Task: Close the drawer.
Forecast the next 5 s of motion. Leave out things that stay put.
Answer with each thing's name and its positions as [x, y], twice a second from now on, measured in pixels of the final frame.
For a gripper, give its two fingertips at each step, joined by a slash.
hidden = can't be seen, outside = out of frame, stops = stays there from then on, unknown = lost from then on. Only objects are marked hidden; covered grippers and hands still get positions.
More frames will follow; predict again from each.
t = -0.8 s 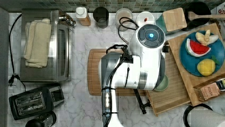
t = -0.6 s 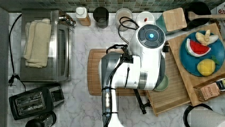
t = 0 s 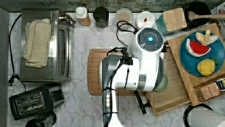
wooden drawer with black handle: [161, 80] [161, 80] [161, 80] [161, 80] [161, 80] [161, 80] [162, 79] [163, 79] [166, 78] [171, 75] [180, 72]
small green bowl: [159, 81] [159, 81] [159, 81] [159, 81] [159, 81] [159, 81] [160, 81] [161, 81] [164, 80] [169, 78] [173, 76]
gripper: [133, 62]/[131, 60] [126, 70]/[123, 69] [118, 71]/[115, 71] [115, 76]/[112, 76] [116, 81]/[114, 82] [120, 88]/[118, 89] [127, 90]/[124, 91] [135, 92]/[133, 93] [138, 90]/[135, 91] [143, 87]/[141, 88] [154, 82]/[151, 83]

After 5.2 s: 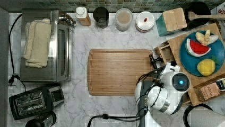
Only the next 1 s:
wooden drawer with black handle: [185, 70] [193, 67] [194, 67]
gripper: [159, 81]/[156, 82] [167, 75]/[164, 77] [167, 74]/[164, 75]

